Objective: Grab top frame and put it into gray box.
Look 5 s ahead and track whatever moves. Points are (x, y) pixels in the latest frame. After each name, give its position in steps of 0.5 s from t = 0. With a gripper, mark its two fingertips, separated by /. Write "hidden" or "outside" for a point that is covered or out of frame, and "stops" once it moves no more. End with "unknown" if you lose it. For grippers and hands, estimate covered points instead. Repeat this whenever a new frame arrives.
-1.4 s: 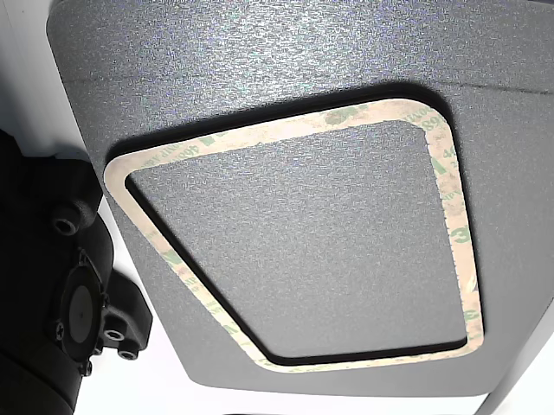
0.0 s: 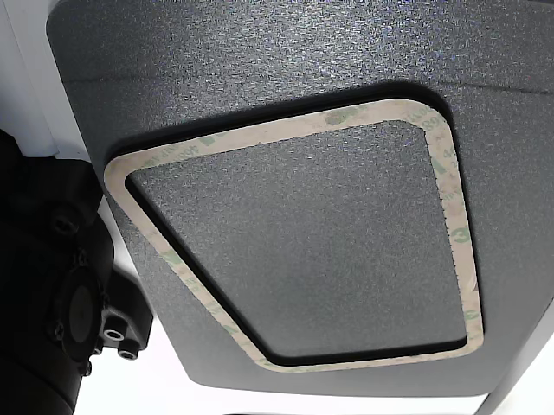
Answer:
black robot gripper: outside outside outside (422, 325)/(538, 331) (415, 293)/(533, 299) (402, 240)/(525, 246) (395, 204)/(515, 210) (399, 194)/(506, 200) (404, 185)/(495, 190) (410, 182)/(479, 188) (417, 179)/(464, 185)

